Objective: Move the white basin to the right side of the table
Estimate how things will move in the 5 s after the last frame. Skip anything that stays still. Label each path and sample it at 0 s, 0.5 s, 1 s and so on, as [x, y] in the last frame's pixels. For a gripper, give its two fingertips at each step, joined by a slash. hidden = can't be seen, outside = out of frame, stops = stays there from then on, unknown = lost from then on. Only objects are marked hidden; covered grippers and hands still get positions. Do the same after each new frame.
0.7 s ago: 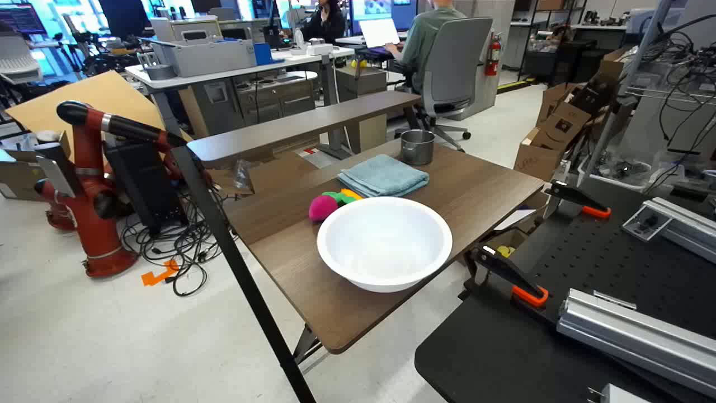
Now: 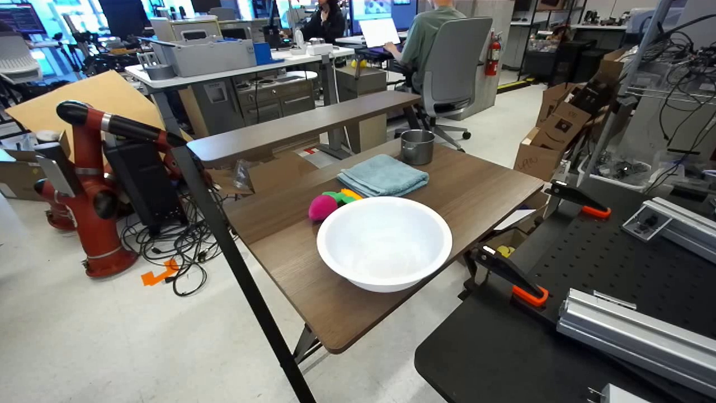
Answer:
white plastic basin: [385, 244] [385, 244] [385, 244] [385, 244] [385, 244] [385, 244] [385, 244] [385, 241] [383, 236] [388, 225] [408, 201]
gripper: [548, 3]/outside [507, 90]/[470, 98] [471, 136]/[432, 138] [455, 165]/[417, 166] [450, 188]/[414, 190] [444, 209]/[408, 215] [434, 219]/[411, 226] [422, 225]/[418, 227] [421, 224]/[418, 225] [422, 219]/[419, 219] [440, 195]/[438, 196]

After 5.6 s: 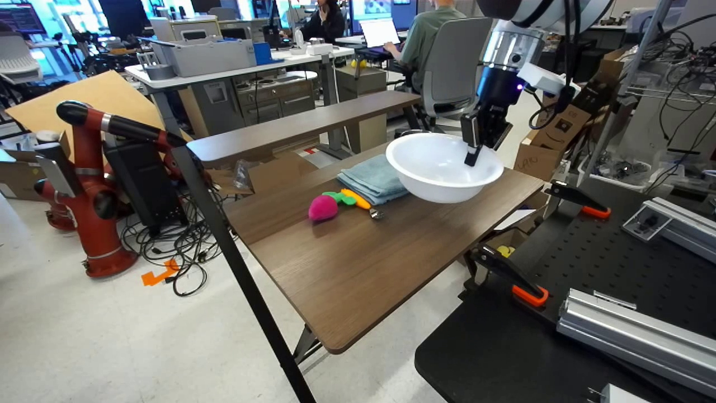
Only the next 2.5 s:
white plastic basin: [445, 167] [465, 161] [473, 163] stops
gripper: [473, 166]/[471, 166] [497, 158]/[495, 158] [499, 167]/[497, 167] [502, 167]/[499, 167] [510, 166]/[492, 163] [539, 146]/[511, 140]

